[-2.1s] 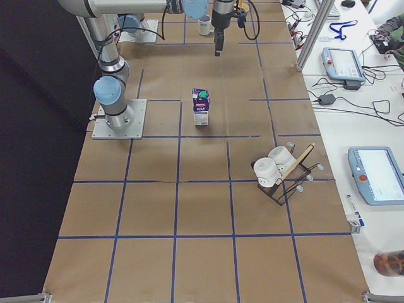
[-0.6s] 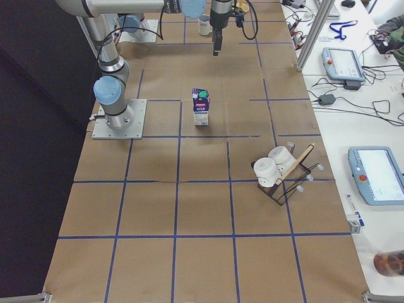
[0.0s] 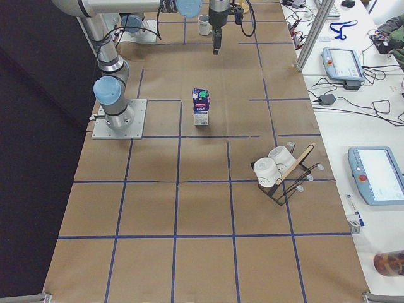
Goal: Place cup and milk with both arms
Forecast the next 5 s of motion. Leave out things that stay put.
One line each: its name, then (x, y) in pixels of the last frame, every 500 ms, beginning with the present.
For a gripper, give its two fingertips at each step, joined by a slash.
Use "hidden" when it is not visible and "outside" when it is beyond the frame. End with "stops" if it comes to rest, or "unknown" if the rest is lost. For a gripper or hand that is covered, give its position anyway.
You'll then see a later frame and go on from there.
white mug: (205, 25) (205, 25) (205, 25) (205, 25) (206, 25) (215, 26) (225, 26) (233, 34) (240, 44) (247, 54) (246, 56)
robot's left gripper: outside (204, 2)/(202, 9) (204, 9)/(204, 16) (204, 14)/(204, 21) (204, 19)/(204, 22) (208, 19)/(208, 19) (220, 16)/(220, 16) (234, 31)/(234, 32) (244, 43)/(244, 43) (245, 48)/(245, 48) (245, 50)/(245, 50)

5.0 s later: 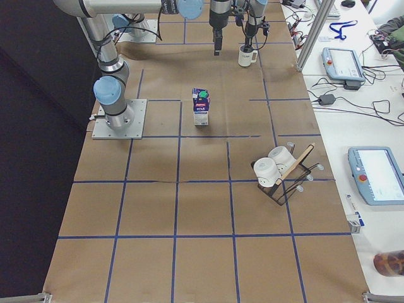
robot's left gripper: (245, 50)/(245, 50) (244, 49)/(245, 52) (244, 34)/(245, 42) (230, 5)/(230, 14) outside outside stops
robot's right gripper: (215, 43)/(216, 55) (215, 43)/(216, 55) (216, 48)/(219, 61) (213, 62)/(216, 77) (205, 72)/(207, 87) (204, 83)/(204, 97) (202, 87)/(202, 101) (199, 90)/(199, 104) (202, 92)/(202, 105) stops

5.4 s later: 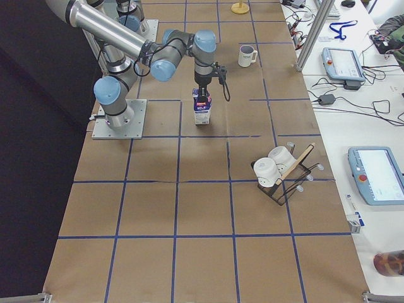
blue and white milk carton: (202, 107) (209, 100) (229, 83) (241, 71) (246, 64) (250, 57) (249, 58) stops
robot's right gripper: (202, 95)/(202, 103) (209, 90)/(209, 96) (226, 74)/(227, 81) (248, 53)/(249, 59) (255, 46)/(257, 51) (252, 46)/(254, 51) (253, 43)/(255, 53) (252, 38)/(254, 48) (241, 31)/(245, 42) (222, 36)/(225, 48) (212, 43)/(212, 56)

